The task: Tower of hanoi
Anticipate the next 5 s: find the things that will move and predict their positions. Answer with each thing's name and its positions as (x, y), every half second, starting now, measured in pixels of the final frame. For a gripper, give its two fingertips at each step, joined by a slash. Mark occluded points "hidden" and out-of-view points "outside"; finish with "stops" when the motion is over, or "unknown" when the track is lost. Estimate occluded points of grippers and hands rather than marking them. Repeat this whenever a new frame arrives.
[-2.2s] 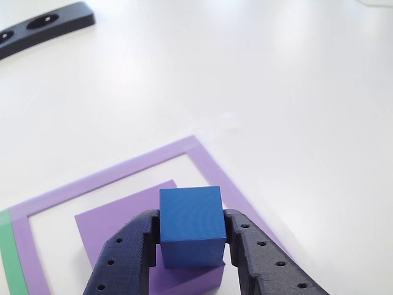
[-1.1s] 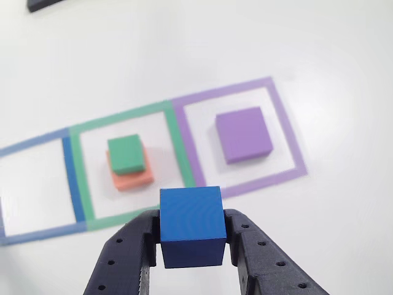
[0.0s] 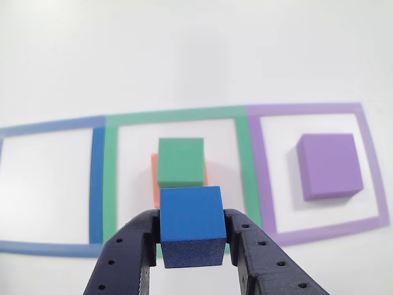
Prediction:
small blue cube: (192, 227) (192, 227) (192, 227) (192, 227) (192, 227) (190, 235) (173, 271) (130, 198) (102, 152) (48, 166) hidden
large purple block: (330, 167) (361, 236) (373, 250) (384, 254) (388, 257) (389, 256) (352, 267) (272, 183) (212, 130) (171, 122) (120, 145)
black robot gripper: (154, 211)/(228, 211) (154, 211)/(228, 211) (154, 211)/(228, 211) (154, 211)/(228, 211) (154, 211)/(228, 211) (127, 212)/(227, 211) (155, 212)/(227, 211) (182, 213)/(227, 211) (191, 213)/(227, 211) (109, 213)/(227, 211) (15, 229)/(227, 211)

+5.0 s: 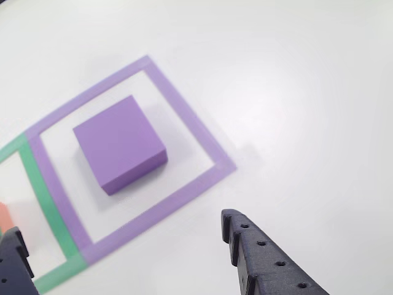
small blue cube: hidden hidden hidden hidden hidden hidden hidden hidden (98, 159) (161, 157) (235, 159)
large purple block: (120, 145) (109, 182) (96, 212) (95, 214) (125, 216) (143, 221) (155, 224) stops
black robot gripper: (15, 229)/(227, 211) (7, 232)/(227, 211) (0, 235)/(227, 211) (0, 235)/(227, 211) (1, 232)/(227, 211) (43, 222)/(228, 211) (75, 215)/(229, 211) stops

